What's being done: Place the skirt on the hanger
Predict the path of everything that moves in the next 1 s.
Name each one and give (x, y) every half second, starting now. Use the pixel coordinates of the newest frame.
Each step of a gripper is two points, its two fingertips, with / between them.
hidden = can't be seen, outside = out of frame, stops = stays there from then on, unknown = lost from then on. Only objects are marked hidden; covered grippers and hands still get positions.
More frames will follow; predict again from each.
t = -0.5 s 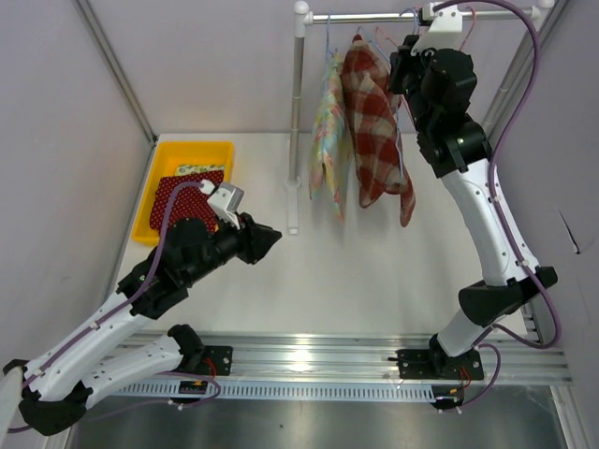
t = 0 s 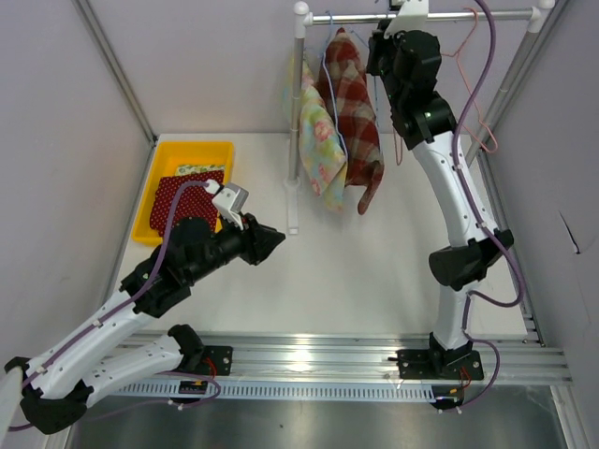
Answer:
red plaid skirt: (351, 119) (363, 127) (372, 136)
blue wire hanger: (369, 77) (373, 84) (383, 88)
pastel floral skirt: (317, 134) (328, 129) (324, 135)
pink wire hanger: (397, 86) (418, 80) (412, 82)
pink wire hanger: (467, 82) (462, 82) (455, 81)
robot's right gripper: (374, 38)/(375, 38) (374, 50)/(381, 50) (383, 86)/(421, 91)

